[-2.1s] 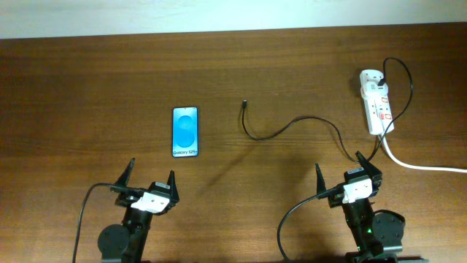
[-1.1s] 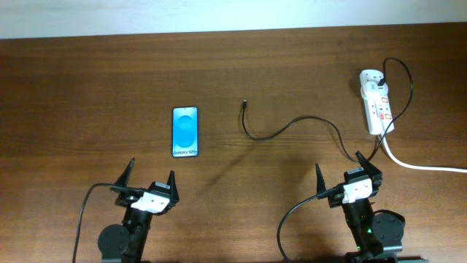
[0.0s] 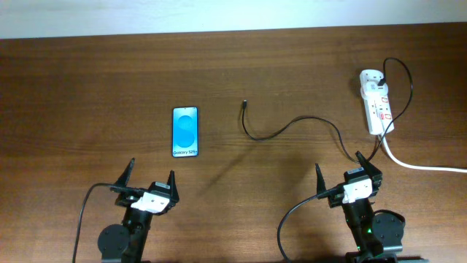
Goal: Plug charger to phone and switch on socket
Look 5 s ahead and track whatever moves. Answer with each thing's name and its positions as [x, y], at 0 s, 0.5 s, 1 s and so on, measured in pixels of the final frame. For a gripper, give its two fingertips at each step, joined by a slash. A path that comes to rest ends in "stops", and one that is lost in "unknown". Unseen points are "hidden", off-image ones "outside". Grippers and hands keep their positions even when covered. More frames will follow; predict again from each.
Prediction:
robot's left gripper: [133, 160]/[170, 172] [133, 160]/[170, 172] [133, 160]/[170, 172] [133, 160]/[170, 172] [133, 160]/[170, 172] [133, 160]/[170, 172] [133, 160]/[170, 172] [133, 160]/[170, 172] [128, 155]/[168, 164] [131, 117]/[170, 128] [157, 111]/[190, 118]

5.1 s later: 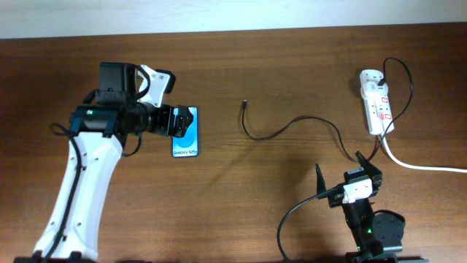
blue Galaxy smartphone: [185, 131] [185, 131] [185, 131] [185, 131] [185, 131] [185, 131] [185, 131] [185, 131] [185, 131] [186, 132] [187, 120]
robot's left gripper: [158, 112]/[191, 119] [151, 115]/[186, 113] [165, 127]/[197, 125] [166, 125]/[198, 124] [168, 129]/[199, 125] [168, 126]/[199, 125] [170, 130]/[201, 129] [172, 131]/[199, 130] [172, 134]/[202, 130] [174, 133]/[198, 131] [173, 116]/[198, 113]

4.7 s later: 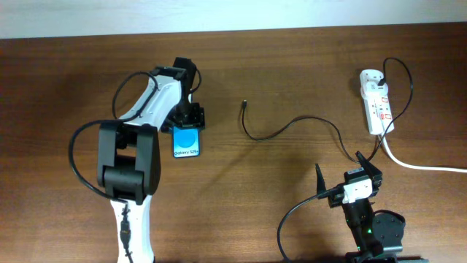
blue Galaxy smartphone: [186, 132] [188, 111] [208, 108] [213, 107] [214, 107] [209, 108] [199, 110] [203, 110] [211, 110] [223, 112] [239, 114]
robot's left gripper: [174, 133]/[198, 131] [175, 111]/[200, 107] [198, 112]/[219, 96] [205, 120]/[218, 96] [215, 119]/[226, 92] [210, 121]/[222, 96] [201, 120]/[215, 97] [156, 113]/[179, 101] [186, 121]/[204, 102] [233, 123]/[248, 99] [246, 124]/[260, 101]
robot's right gripper: [317, 164]/[356, 152] [317, 164]/[356, 152] [317, 164]/[356, 152] [313, 166]/[350, 152] [313, 166]/[350, 152] [314, 154]/[350, 144] [304, 155]/[336, 138] [301, 148]/[332, 140] [294, 127]/[318, 129] [272, 115]/[291, 125] [261, 119]/[279, 126]

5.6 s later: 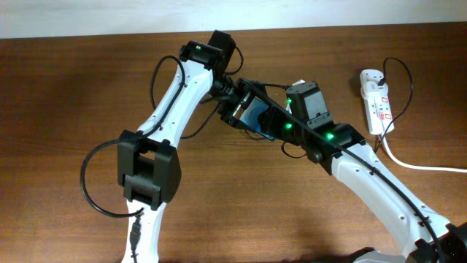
blue Galaxy smartphone: [258, 116] [261, 118] [275, 105] [273, 72] [261, 63] [259, 48] [258, 41] [257, 40] [255, 41] [233, 31] [193, 37]
robot's left gripper: [256, 129]/[271, 105] [256, 129]/[271, 105] [247, 113]/[266, 83] [259, 83]/[270, 59] [259, 68]/[264, 49] [261, 50]/[265, 29] [261, 39]/[262, 33] [255, 37]/[258, 25] [256, 30]/[256, 30] [235, 19]/[235, 19] [201, 23]/[201, 23]
robot's right gripper: [260, 117]/[271, 122] [266, 119]/[266, 120] [287, 112]/[287, 112] [278, 69]/[278, 69] [261, 69]/[261, 69] [258, 51]/[258, 51] [258, 43]/[258, 43] [252, 46]/[252, 46] [253, 42]/[253, 45] [266, 39]/[270, 53] [253, 103]/[264, 107]

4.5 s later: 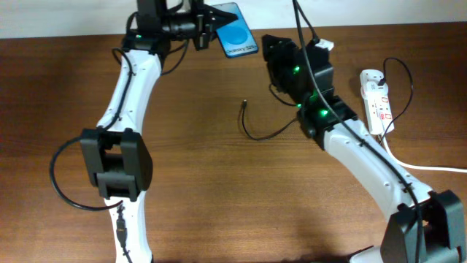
blue Galaxy smartphone: [233, 31] [193, 37] [189, 42] [190, 46] [190, 47] [198, 50] [227, 57] [228, 38] [228, 34] [233, 35] [233, 34]
black charging cable: [328, 122] [328, 122] [328, 122] [328, 122] [328, 122] [339, 123] [321, 127] [315, 121] stops
robot's left gripper: [235, 19]/[235, 19] [201, 23]/[201, 23] [195, 30]/[195, 30] [195, 34]/[195, 34] [196, 35]/[196, 34] [206, 38]/[206, 37] [235, 45]/[235, 45] [235, 25]/[236, 24] [236, 21]/[236, 21] [241, 22]/[241, 22] [240, 22]/[240, 22]
robot's right gripper: [266, 39]/[270, 53] [253, 103]/[264, 107] [242, 110]/[250, 114] [236, 111]/[243, 114] [240, 110]/[243, 111] [268, 103]/[268, 103] [242, 118]/[242, 118] [230, 103]/[230, 103] [234, 90]/[234, 90] [234, 90]/[234, 90] [239, 87]/[239, 87]

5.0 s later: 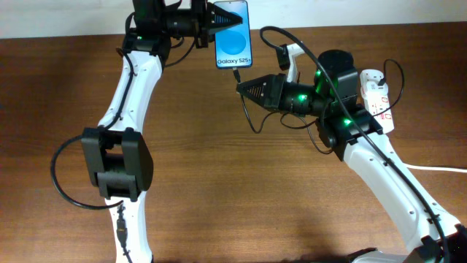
blue Galaxy smartphone: [233, 34] [237, 34] [238, 34] [236, 38] [227, 63] [214, 99] [206, 121] [202, 127] stops
black charging cable: [317, 118] [317, 118] [317, 118] [314, 121] [309, 130] [303, 143] [301, 148] stops
robot's left gripper: [240, 22]/[240, 22] [246, 22]/[246, 21] [246, 22]/[246, 21] [248, 28]/[248, 28] [231, 39]/[231, 38] [223, 101]/[223, 101] [212, 113]/[212, 113] [206, 119]/[208, 118] [192, 122]/[210, 119] [175, 109]/[192, 105] [134, 50]/[159, 45]
robot's right gripper: [239, 87]/[239, 87] [239, 85]/[239, 85] [240, 85]/[240, 85] [246, 77]/[249, 79] [271, 81]/[275, 86] [278, 118]/[287, 122] [279, 121]/[292, 126] [279, 123]/[292, 128] [279, 124]/[292, 128] [282, 130]/[297, 134] [312, 130]/[333, 131]

